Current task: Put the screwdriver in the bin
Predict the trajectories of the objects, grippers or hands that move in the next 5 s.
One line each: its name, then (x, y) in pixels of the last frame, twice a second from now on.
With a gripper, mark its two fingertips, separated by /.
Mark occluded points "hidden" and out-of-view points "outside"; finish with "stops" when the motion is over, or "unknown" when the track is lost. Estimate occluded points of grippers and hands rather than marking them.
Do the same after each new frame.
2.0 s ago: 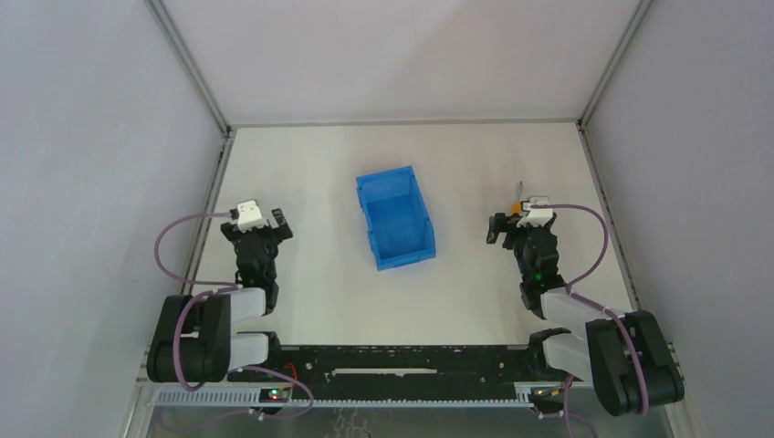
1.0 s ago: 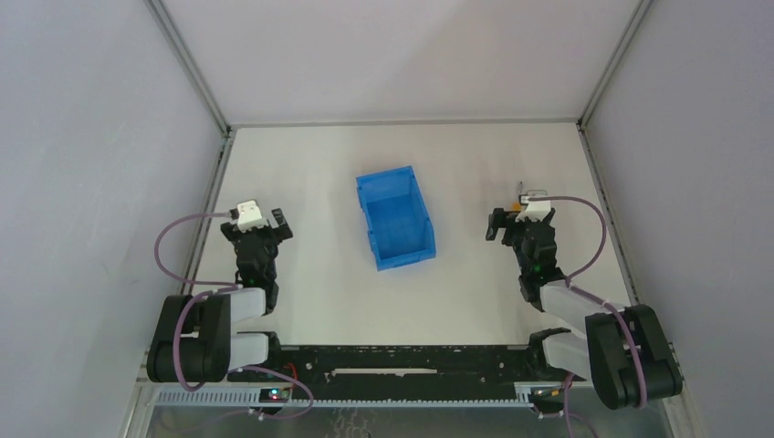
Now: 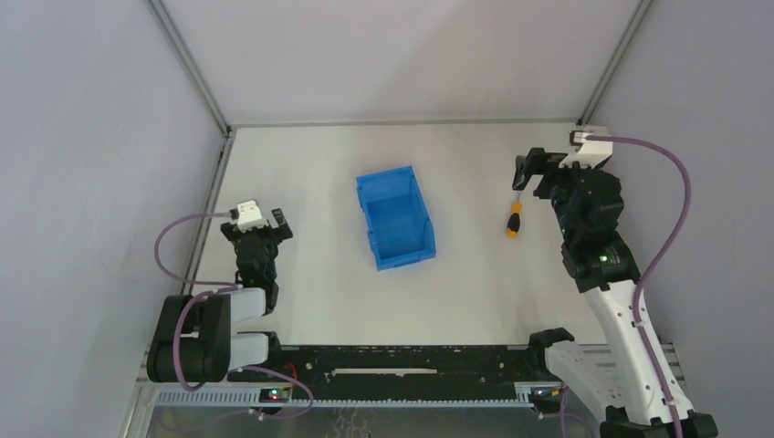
orange and black screwdriver: (515, 212) (515, 212) (515, 212) (515, 212) (515, 212) (515, 212) (514, 209) (527, 174) (526, 150) (506, 143) (449, 152)
right gripper: (516, 188)/(565, 191) (518, 180)/(567, 183) (516, 172)/(566, 176) (506, 179)/(551, 183) (498, 207)/(537, 211) (499, 219)/(529, 223) (506, 218)/(518, 220) (518, 187)/(531, 189) (517, 168)/(532, 171) (498, 164)/(513, 163) (444, 173)/(460, 170)

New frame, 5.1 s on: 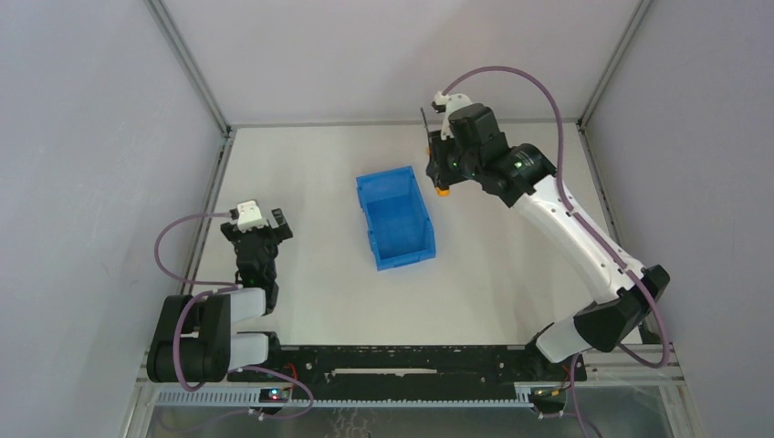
orange and black screwdriver: (434, 155) (416, 164) (406, 188) (398, 212) (395, 225) stops
right gripper: (431, 175)/(446, 172) (414, 184)/(429, 179) (405, 205)/(419, 201) (396, 226)/(410, 221) (391, 235)/(406, 229) (385, 233)/(409, 225) (382, 220)/(407, 213) (380, 201)/(414, 192) (389, 178)/(435, 168) (440, 159)/(488, 156) (506, 149)/(554, 152)

